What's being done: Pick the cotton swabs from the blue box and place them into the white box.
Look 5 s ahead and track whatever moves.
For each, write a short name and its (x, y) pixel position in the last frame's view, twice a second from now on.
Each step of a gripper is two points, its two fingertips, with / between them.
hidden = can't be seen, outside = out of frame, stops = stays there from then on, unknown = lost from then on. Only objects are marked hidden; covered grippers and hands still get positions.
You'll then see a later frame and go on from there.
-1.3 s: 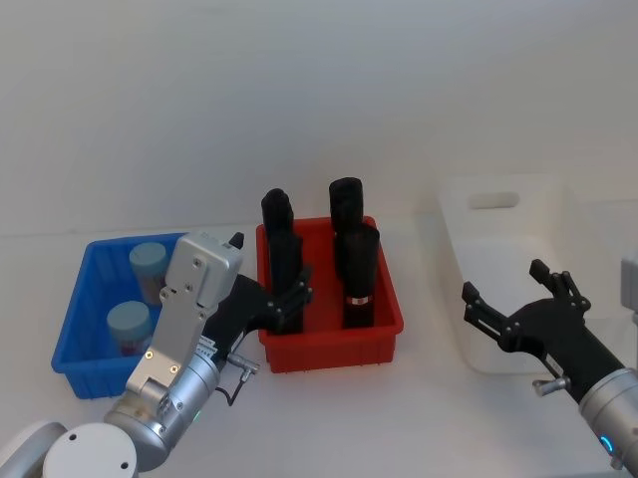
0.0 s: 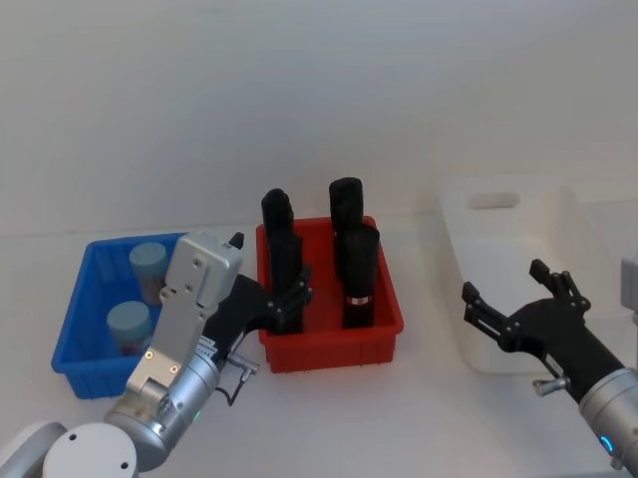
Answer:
cotton swab jar with light blue lid: (131, 329) hidden hidden hidden hidden (131, 329) (131, 329) (131, 329) (131, 328) (132, 325) (135, 313)
robot's left gripper: (238, 242)/(303, 272) (238, 242)/(303, 272) (221, 242)/(286, 269) (183, 248)/(246, 269) (144, 267)/(206, 284) (115, 289)/(176, 302) (103, 300)/(162, 310) (103, 300)/(160, 307) (102, 305)/(158, 309) (106, 309)/(150, 312) (114, 291)/(151, 295)

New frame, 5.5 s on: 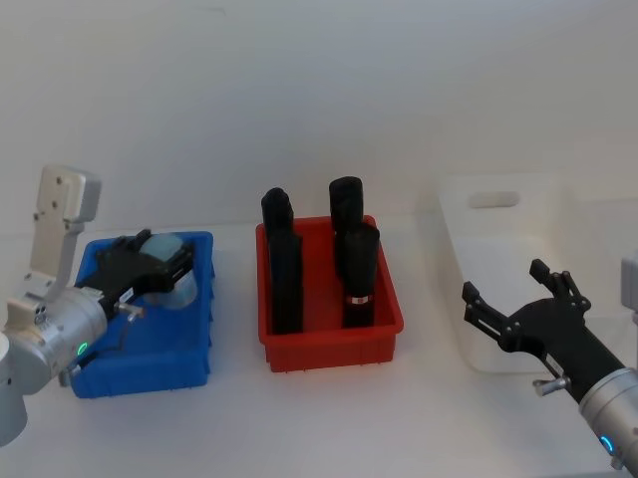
cotton swab jar with light blue lid: (168, 271) (216, 252) (260, 250) (285, 255) (293, 257) stops
robot's left gripper: (148, 240)/(185, 249) (201, 211)/(237, 227) (252, 209)/(286, 230) (278, 212)/(310, 236) (285, 213)/(317, 238) stops
robot's right gripper: (467, 289)/(532, 266) (467, 289)/(532, 266) (467, 289)/(532, 266) (466, 289)/(531, 266) (436, 299)/(497, 268) (358, 313)/(414, 270) (303, 313)/(356, 265) (285, 304)/(338, 257) (273, 304)/(326, 257) (269, 304)/(323, 259) (258, 302)/(311, 257)

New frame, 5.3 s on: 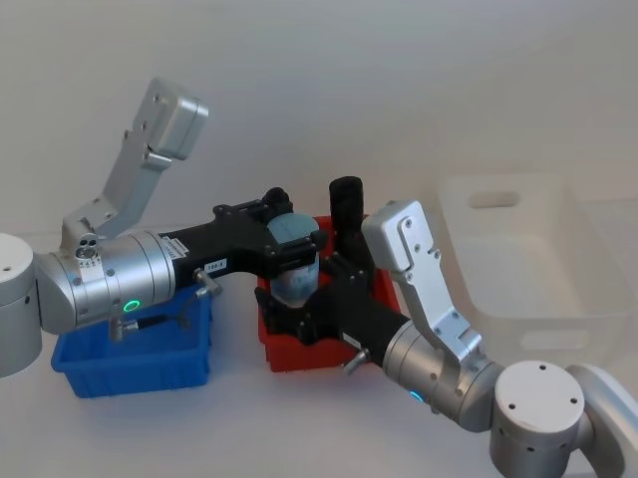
cotton swab jar with light blue lid: (294, 259) (293, 259) (298, 258) (333, 253) (395, 247) (450, 245) (505, 243) (540, 256) (545, 292) (550, 327) (551, 335)
robot's right gripper: (258, 294)/(303, 257) (262, 285)/(299, 256) (266, 284)/(303, 255) (299, 276)/(337, 250) (378, 264)/(420, 243) (475, 258)/(519, 243) (514, 259)/(558, 247) (501, 255)/(542, 244) (482, 259)/(541, 241) (479, 256)/(538, 239) (479, 254)/(539, 237)

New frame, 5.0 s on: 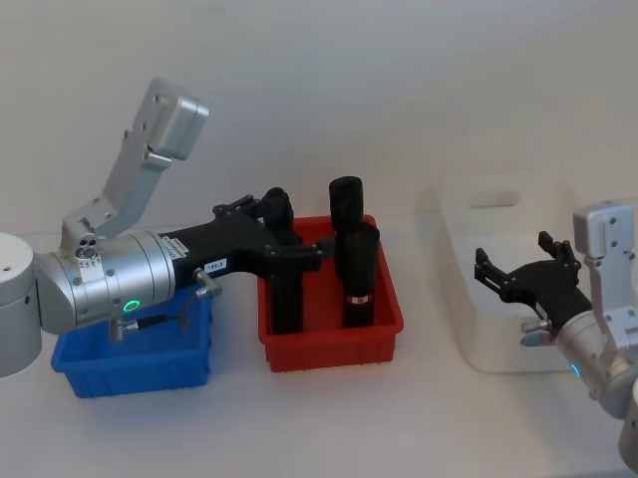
robot's left gripper: (279, 208)/(327, 246) (271, 215)/(323, 253) (260, 224)/(316, 260) (247, 234)/(309, 267) (239, 242)/(303, 273) stops
robot's right gripper: (479, 254)/(539, 237) (479, 262)/(540, 244) (473, 277)/(536, 257) (467, 289)/(532, 265) (467, 289)/(532, 266) (467, 289)/(532, 266) (460, 282)/(524, 258) (435, 271)/(494, 246) (400, 267)/(454, 239) (371, 263)/(420, 234) (351, 262)/(398, 233)

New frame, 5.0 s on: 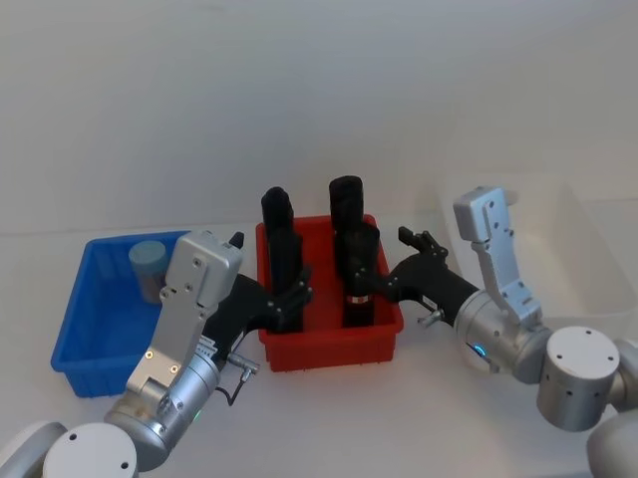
black roll with copper band: (360, 276) (360, 276) (360, 276) (358, 273) (365, 253) (395, 214) (455, 186) (522, 180) (545, 210) (534, 282) (524, 284)
robot's right gripper: (351, 262)/(398, 233) (337, 266)/(381, 235) (330, 266)/(369, 238) (334, 257)/(356, 240) (342, 231)/(364, 217) (372, 186)/(398, 172) (438, 154)/(468, 142) (513, 151)/(545, 141) (533, 167)/(565, 158) (524, 179)/(582, 164) (525, 181)/(591, 163)

